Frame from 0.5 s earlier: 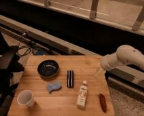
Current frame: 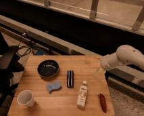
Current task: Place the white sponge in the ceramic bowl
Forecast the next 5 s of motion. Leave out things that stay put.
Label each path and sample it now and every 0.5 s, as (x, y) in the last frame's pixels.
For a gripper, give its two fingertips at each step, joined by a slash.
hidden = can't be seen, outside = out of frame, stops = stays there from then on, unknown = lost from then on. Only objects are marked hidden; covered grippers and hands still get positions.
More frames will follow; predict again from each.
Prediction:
robot gripper: (95, 76)/(100, 76) (91, 74)/(96, 74) (87, 73)/(92, 72) (84, 72)/(88, 70) (80, 71)/(84, 68) (76, 70)/(80, 66) (73, 68)/(76, 64) (69, 67)/(72, 61) (66, 66)/(68, 59) (62, 65)/(64, 57) (61, 69)/(63, 60)

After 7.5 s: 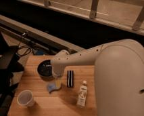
light blue sponge: (54, 87) (54, 87) (54, 87) (54, 87) (54, 87) (53, 84) (52, 82) (51, 79) (50, 77) (49, 74) (48, 71)
robot gripper: (58, 87)/(59, 76) (57, 89)/(58, 77) (58, 91)/(59, 79) (58, 93)/(58, 81) (57, 95)/(57, 83) (56, 92)/(56, 81) (55, 89)/(55, 79) (54, 86)/(54, 76) (53, 83)/(53, 74) (52, 79)/(52, 72) (51, 76)/(51, 69)

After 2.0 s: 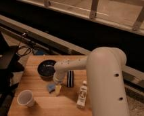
light blue sponge: (54, 87) (53, 84) (52, 82) (51, 79) (50, 77) (49, 74) (48, 71) (47, 69) (46, 66) (45, 63) (46, 63)
robot gripper: (57, 95)/(57, 83) (56, 92)/(56, 81) (55, 89)/(55, 79) (54, 86)/(54, 76) (53, 83)/(53, 74) (52, 79)/(52, 72) (51, 76)/(51, 69) (50, 73)/(50, 67) (49, 70)/(49, 64) (48, 67)/(48, 62) (50, 67)/(50, 62)

